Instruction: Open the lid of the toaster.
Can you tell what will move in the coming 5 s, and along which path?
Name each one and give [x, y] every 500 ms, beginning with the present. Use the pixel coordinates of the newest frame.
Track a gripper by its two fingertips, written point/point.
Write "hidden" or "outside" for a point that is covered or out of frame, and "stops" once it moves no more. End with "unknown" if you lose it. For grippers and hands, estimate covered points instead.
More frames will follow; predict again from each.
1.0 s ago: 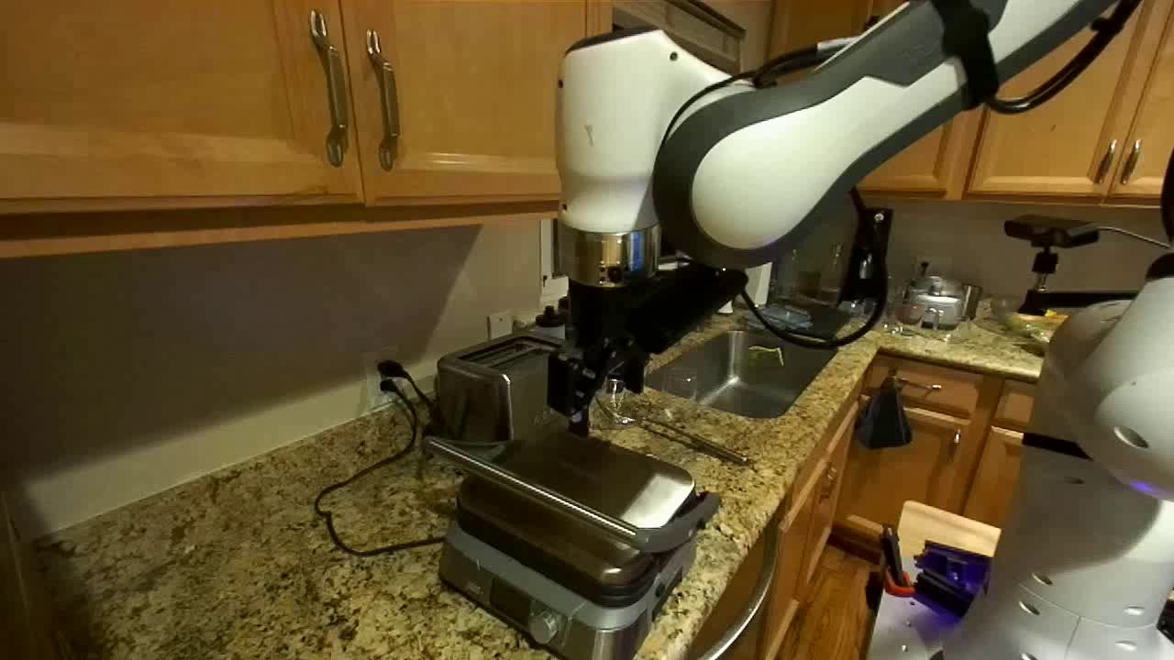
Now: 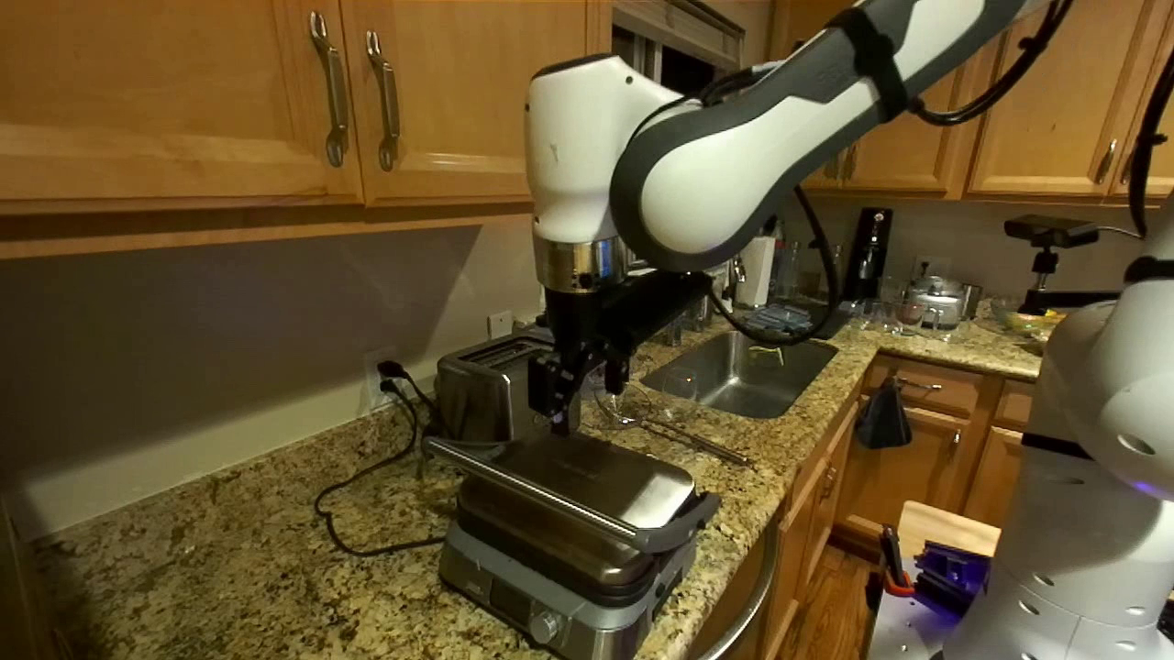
stainless steel panini grill lid: [572, 504] [572, 504] [572, 504] [572, 504] [572, 504] [572, 504] [572, 504] [572, 504] [573, 500] [575, 490] [577, 479]
gripper: [611, 390]/[564, 428] [561, 400]/[512, 436] [525, 439]/[473, 479] [530, 462]/[479, 504] [534, 472]/[483, 513] [519, 484]/[488, 507] [501, 496]/[495, 500] [501, 496]/[496, 500] [501, 496]/[495, 500] [501, 495]/[496, 499] [519, 465]/[514, 469]

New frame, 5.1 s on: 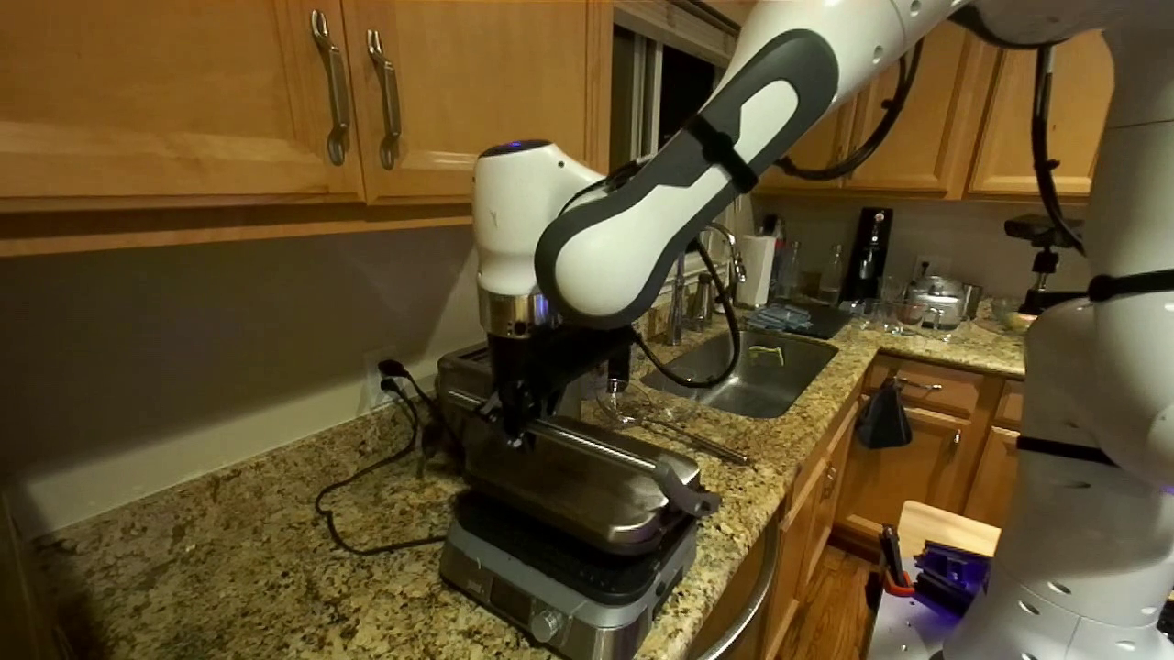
stainless steel panini grill lid: [578, 477] [597, 422] [614, 401] [623, 397] [632, 397] [640, 396] stops
gripper: [528, 448]/[523, 451] [579, 364]/[574, 367] [628, 332]/[624, 334] [625, 333]/[621, 335] [635, 330]/[632, 332] [663, 334]/[660, 336] [674, 343]/[671, 345] [674, 342]/[670, 344] [686, 331]/[668, 342] [704, 289]/[674, 304] [717, 273]/[686, 285]

